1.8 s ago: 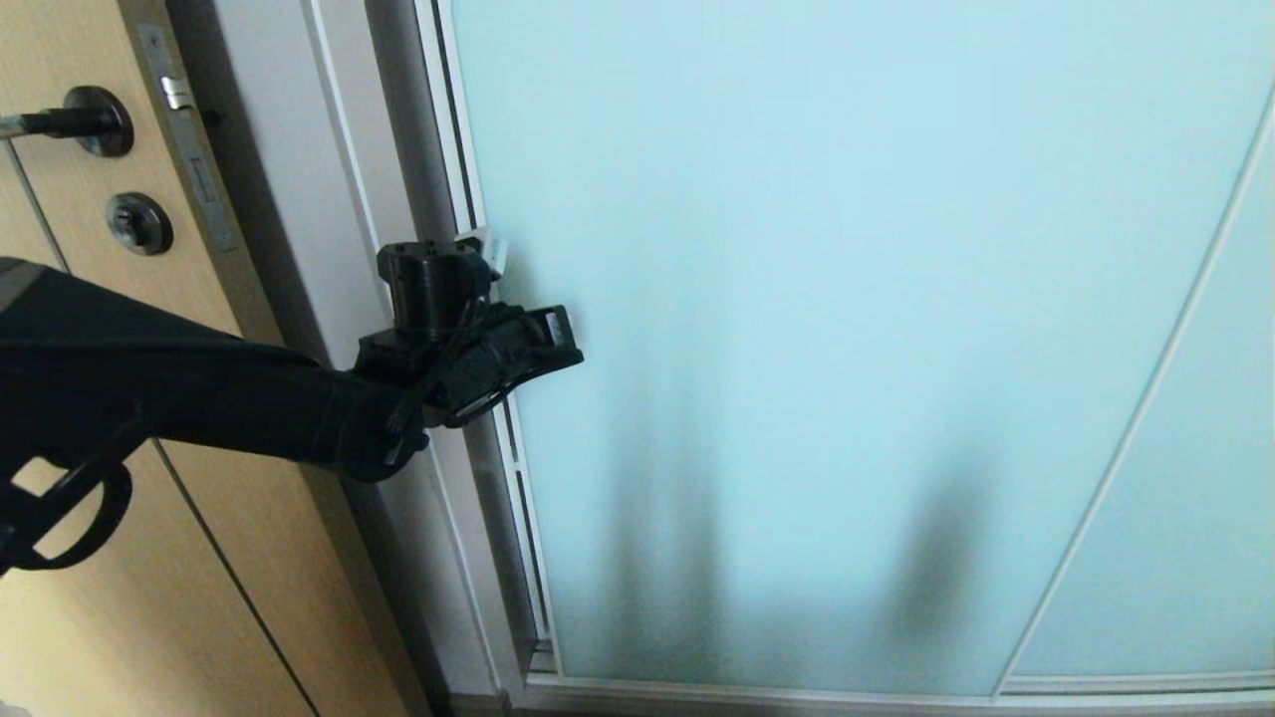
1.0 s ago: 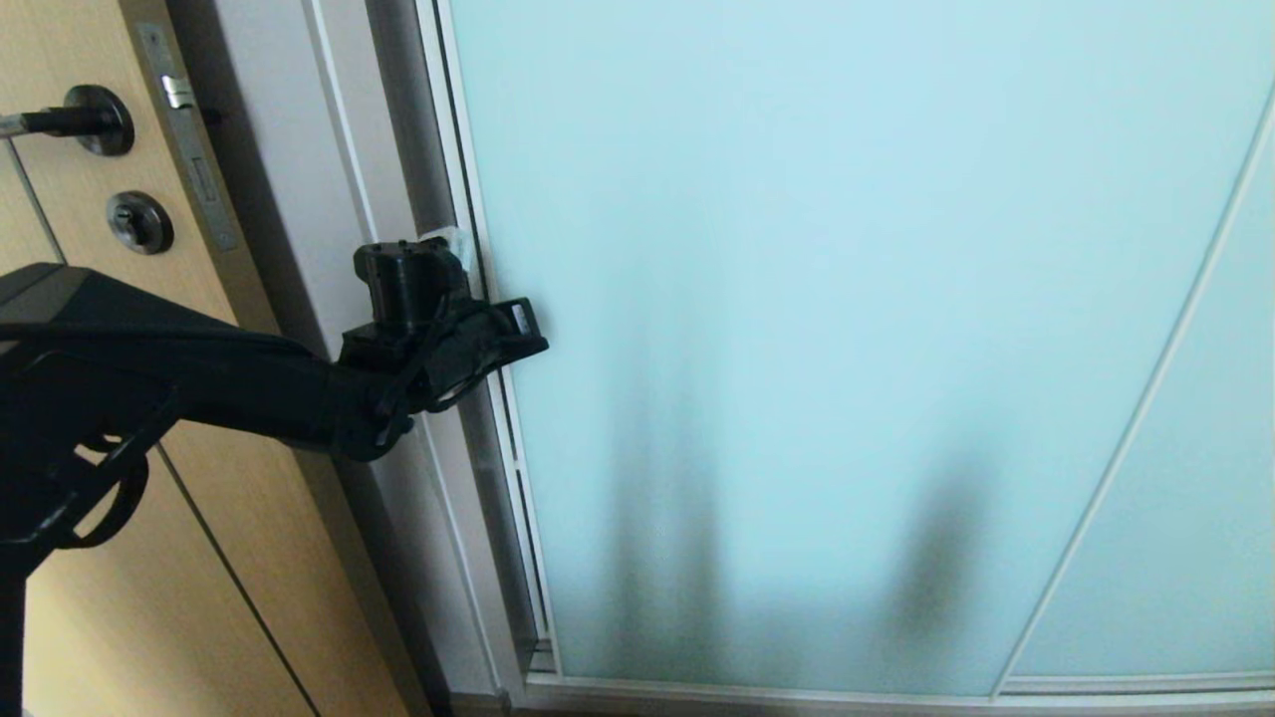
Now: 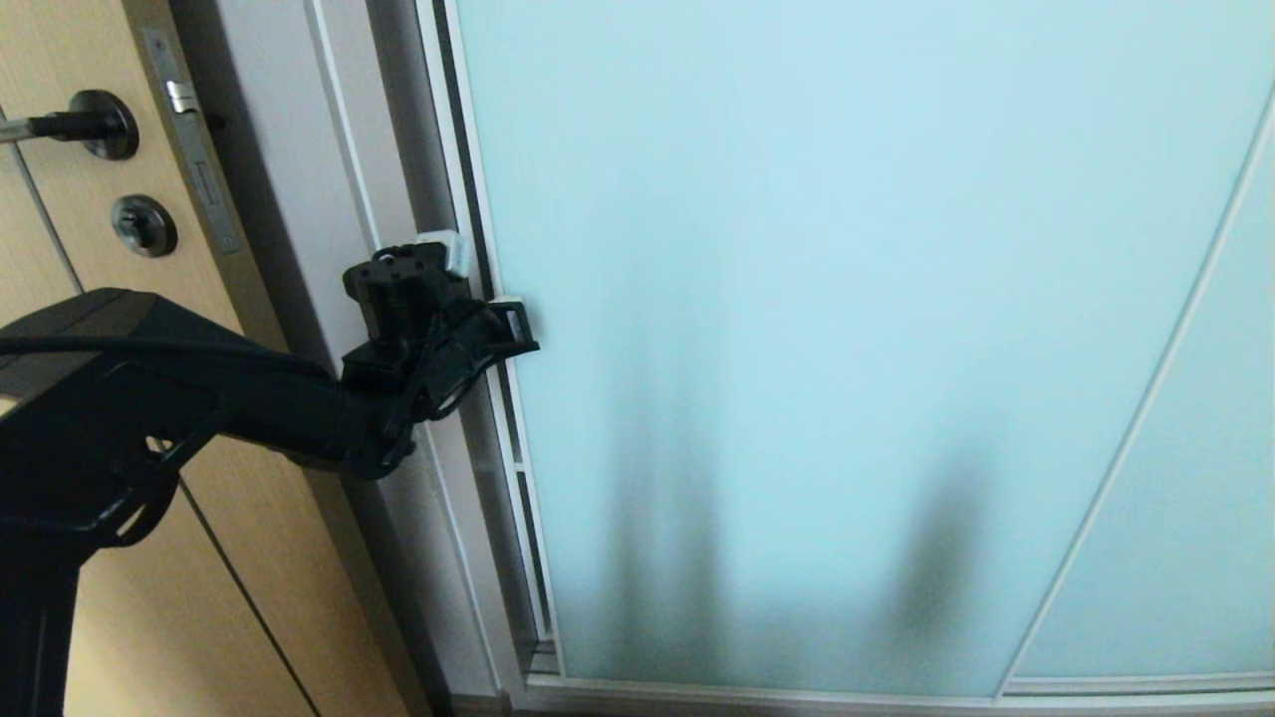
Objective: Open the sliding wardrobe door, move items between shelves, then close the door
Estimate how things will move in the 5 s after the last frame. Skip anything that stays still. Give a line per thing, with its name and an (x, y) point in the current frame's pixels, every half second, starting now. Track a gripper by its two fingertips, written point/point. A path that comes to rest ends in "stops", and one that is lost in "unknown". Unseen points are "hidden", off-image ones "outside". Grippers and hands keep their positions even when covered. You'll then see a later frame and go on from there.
light blue sliding wardrobe door: (837, 315) (797, 311) (793, 311) (814, 311) stops
robot's left gripper: (496, 306)/(497, 306) (459, 312)/(460, 311) (453, 298)/(454, 298) (470, 299)/(471, 299) (474, 302)/(475, 302) (503, 292)/(504, 292) (508, 299)/(509, 299) (497, 303)/(498, 303) (482, 307)/(483, 307) (493, 308)/(494, 308) (506, 303)/(507, 302)

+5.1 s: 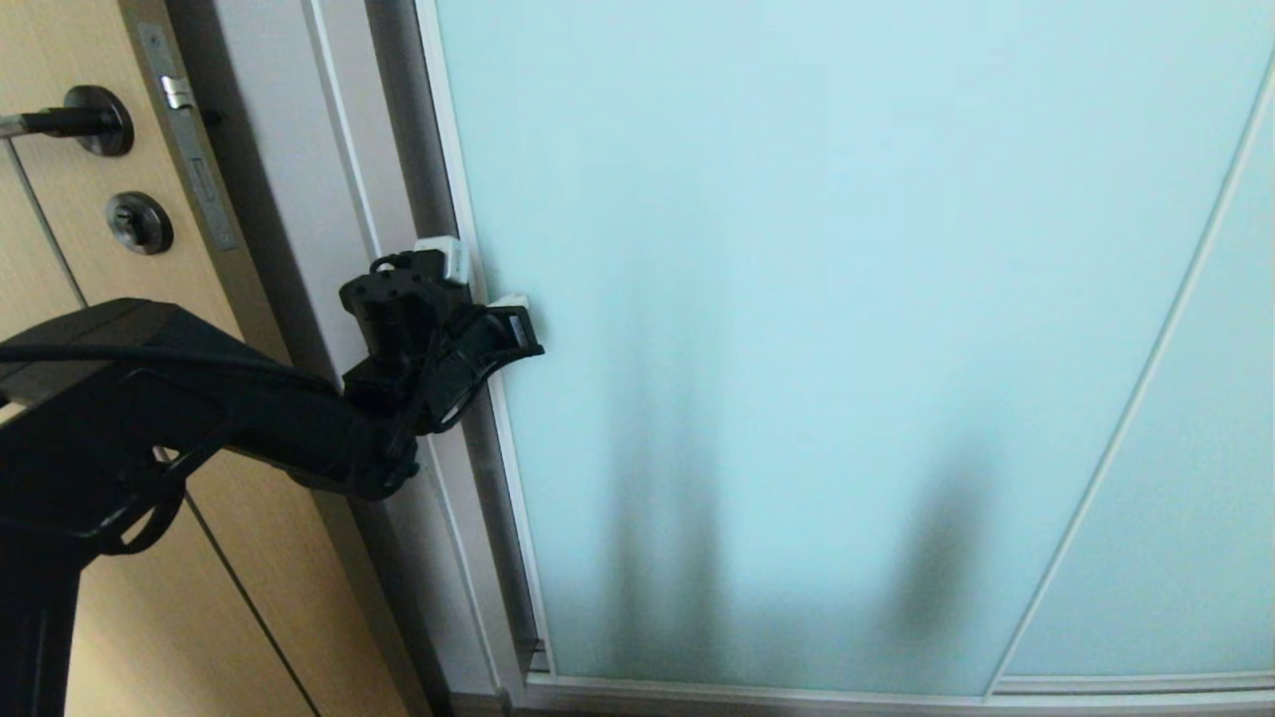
robot's left gripper: (507, 304)/(508, 303) (509, 304)/(510, 304) (502, 304)/(503, 304) (493, 299)/(494, 299) (486, 300)/(487, 300) (449, 281)/(451, 280) (263, 253)/(265, 253) outside outside outside outside

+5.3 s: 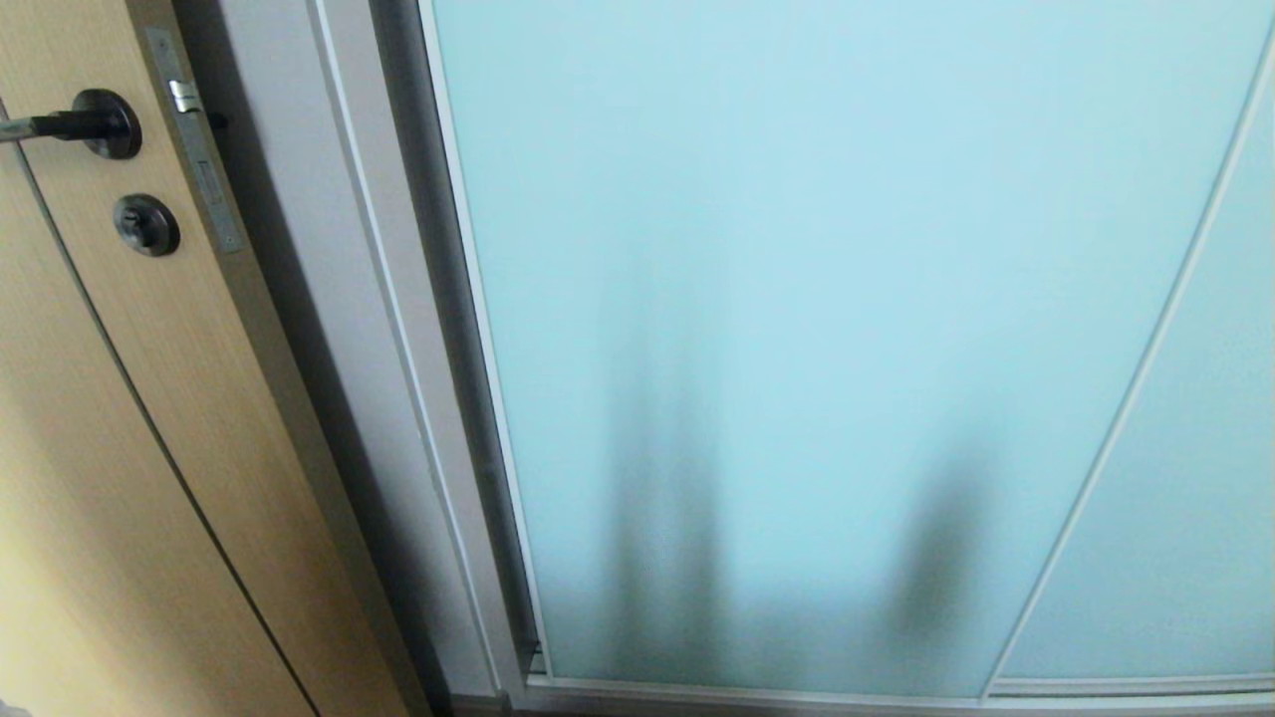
robot's left gripper: outside outside outside outside outside outside outside outside (78, 165)/(81, 165) (250, 172)/(252, 172) (342, 207)/(344, 207)

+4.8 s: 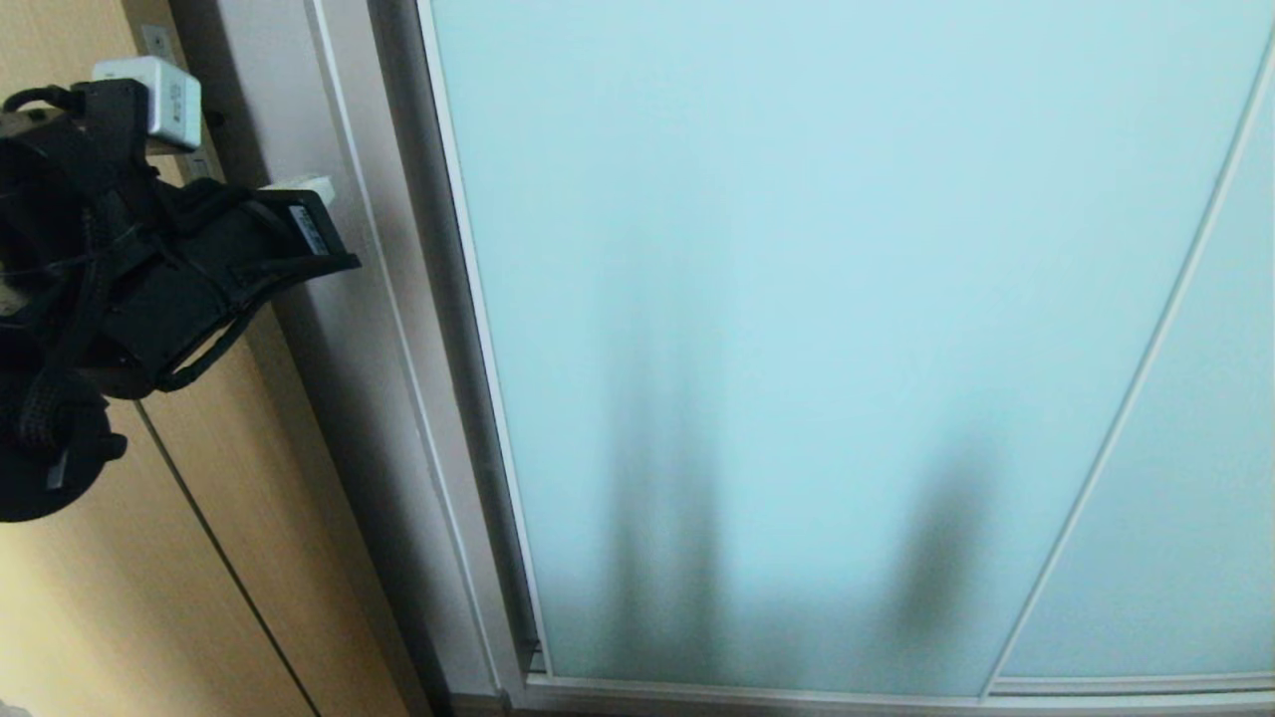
light blue sliding wardrobe door: (815, 311) (815, 311) (815, 311) (815, 311) (816, 311) (817, 311) (857, 315) (900, 320) (945, 329) (977, 336) (997, 340)
robot's left gripper: (316, 198)/(317, 198) (361, 214)/(362, 214) (385, 213)/(386, 213) (410, 214)/(411, 214) (435, 224)/(437, 224) (452, 228)/(452, 229) (490, 232)/(492, 232) (540, 243)/(542, 244) (627, 256)/(629, 256) (710, 276)/(711, 276) (747, 289)/(748, 290)

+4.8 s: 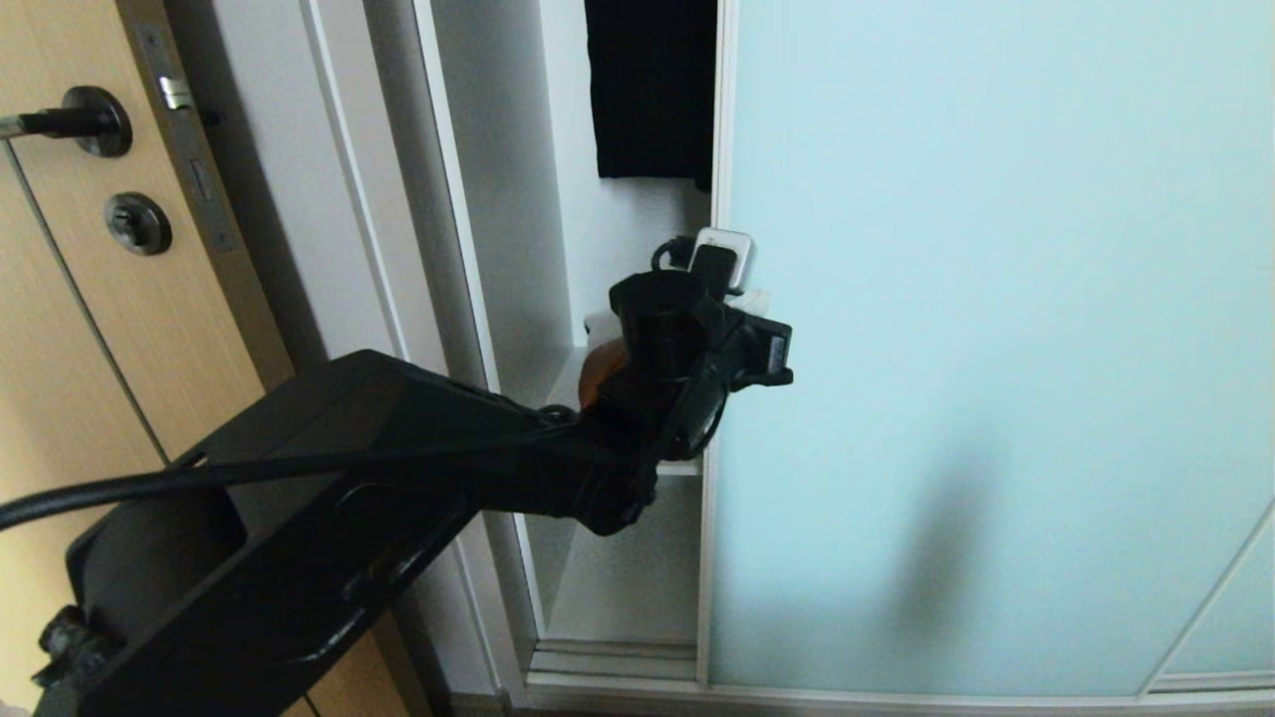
light blue sliding wardrobe door: (990, 339) (1007, 342) (1017, 344) stops
robot's left gripper: (747, 296)/(748, 297) (707, 251)/(709, 251) (693, 251)/(694, 251) (713, 280)/(715, 281) (747, 310)/(748, 310) (784, 338)/(785, 338) (810, 339)/(811, 339) (762, 191)/(764, 192) (462, 91)/(464, 92) (148, 245)/(151, 245) outside

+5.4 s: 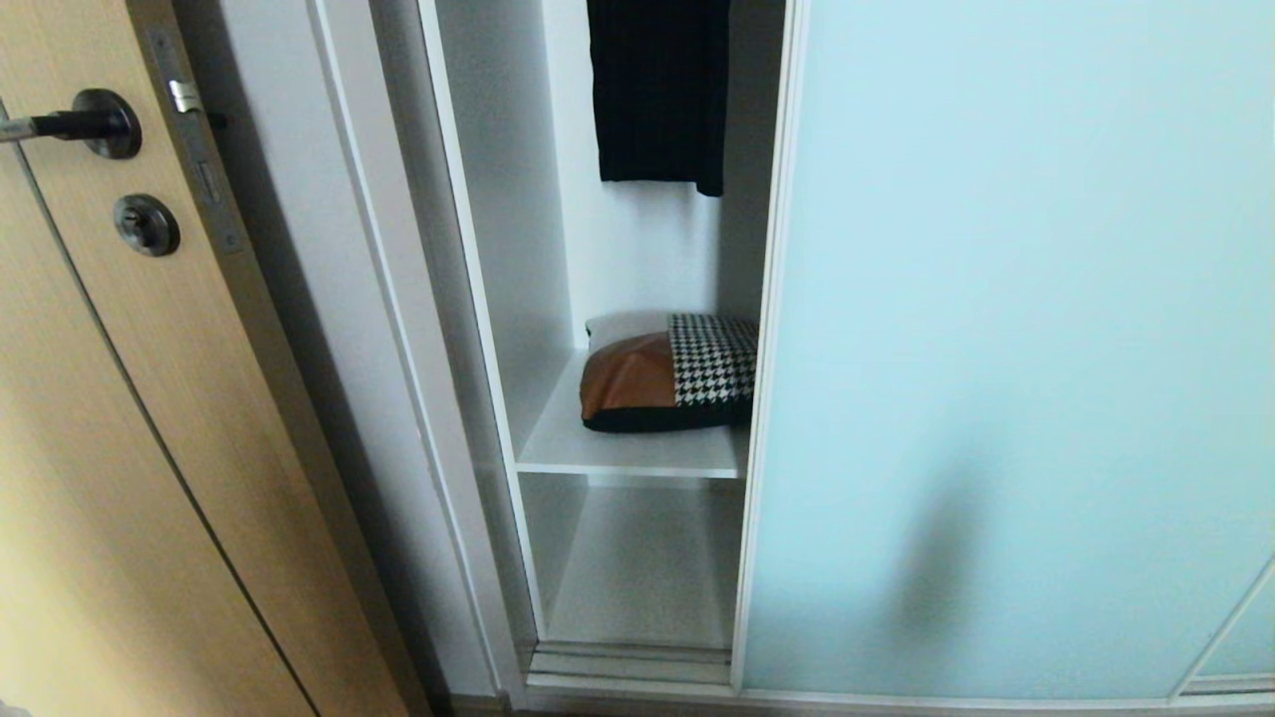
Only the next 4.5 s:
robot's right gripper: outside outside outside outside outside outside outside outside (1124, 353)/(1125, 353) (902, 333)/(903, 333)

